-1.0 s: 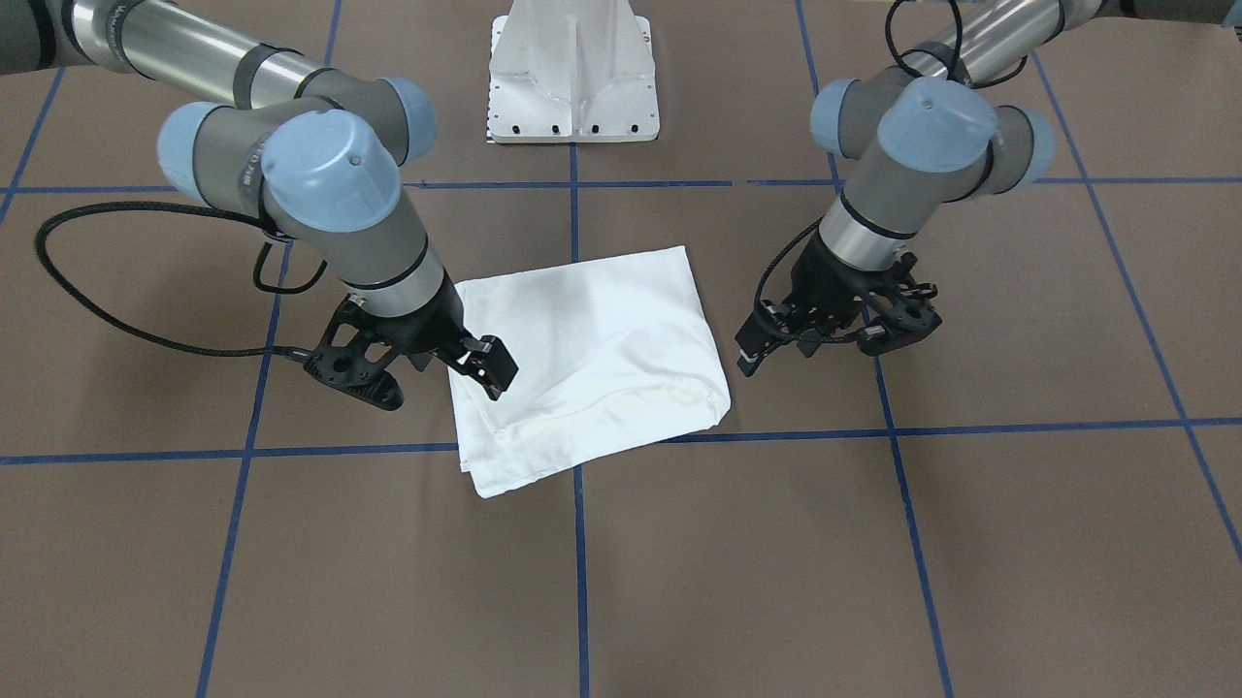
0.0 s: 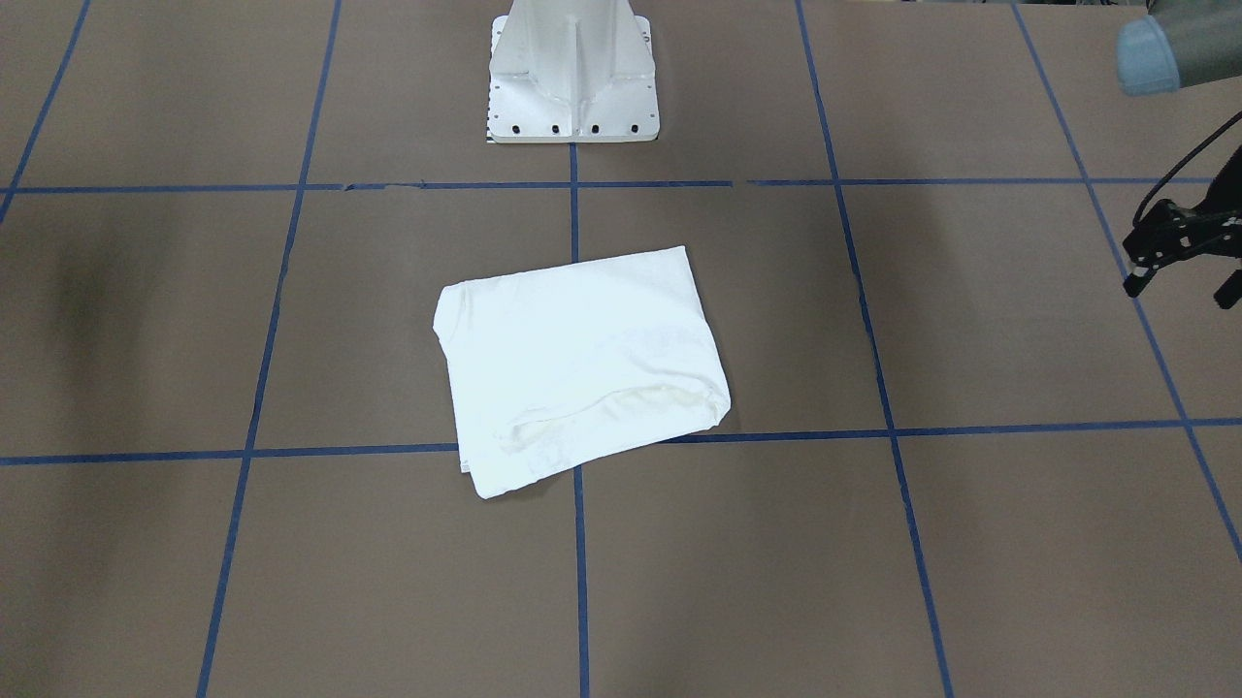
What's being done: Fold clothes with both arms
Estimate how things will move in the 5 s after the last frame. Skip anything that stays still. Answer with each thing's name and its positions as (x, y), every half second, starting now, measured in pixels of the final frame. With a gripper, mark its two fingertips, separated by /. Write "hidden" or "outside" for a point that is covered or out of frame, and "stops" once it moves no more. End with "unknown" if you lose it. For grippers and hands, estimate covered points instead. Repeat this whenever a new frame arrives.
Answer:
robot's left gripper: (1211, 308)/(1127, 296) outside/(1210, 255) outside/(1230, 256) outside/(1218, 239) outside outside stops

